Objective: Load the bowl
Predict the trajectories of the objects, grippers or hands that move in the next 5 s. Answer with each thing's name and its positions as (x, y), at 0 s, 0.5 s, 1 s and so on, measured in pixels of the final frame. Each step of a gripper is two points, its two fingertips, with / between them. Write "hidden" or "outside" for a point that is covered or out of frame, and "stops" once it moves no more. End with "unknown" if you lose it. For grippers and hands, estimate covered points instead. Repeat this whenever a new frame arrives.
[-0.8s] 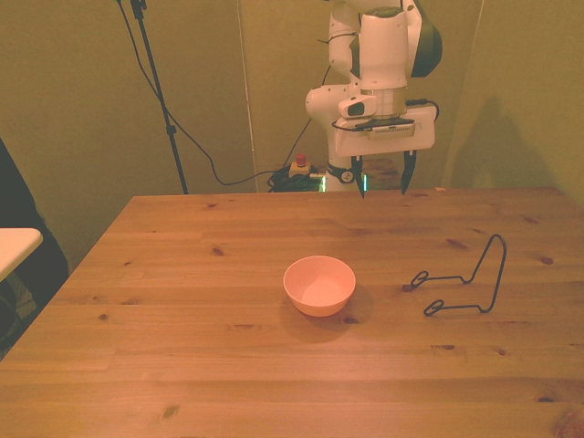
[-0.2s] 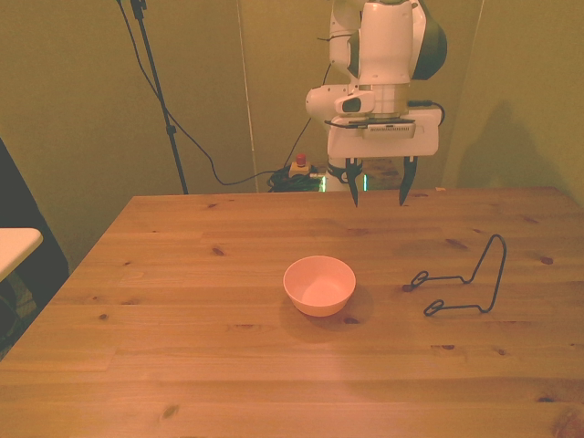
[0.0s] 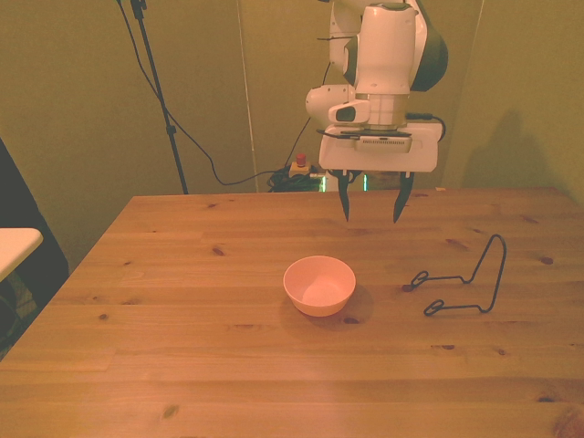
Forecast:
orange bowl: (319, 286) (319, 286) (319, 286) (319, 286) (320, 286) (360, 265) (410, 240) (443, 237) (458, 244) (465, 251) (466, 261)
robot gripper: (348, 222)/(394, 223) (330, 260)/(381, 266) (327, 286)/(375, 293) (332, 293)/(368, 298) (344, 294)/(362, 297) (387, 264)/(399, 266) (438, 227)/(446, 228) (470, 218)/(477, 218) (480, 221)/(488, 220) (481, 227)/(489, 224) (481, 236)/(490, 233)

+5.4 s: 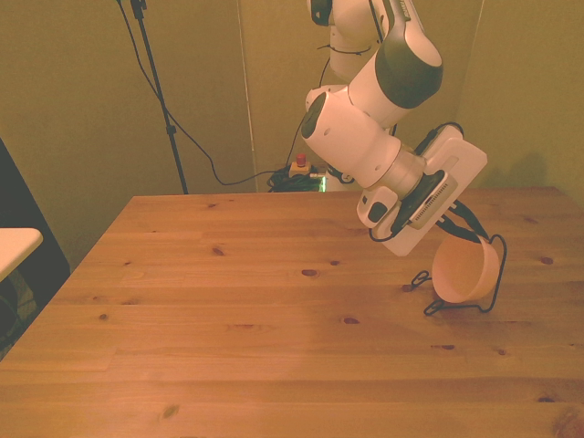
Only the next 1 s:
robot gripper: (481, 244)/(490, 241) (475, 247)/(487, 240) (466, 247)/(483, 230)

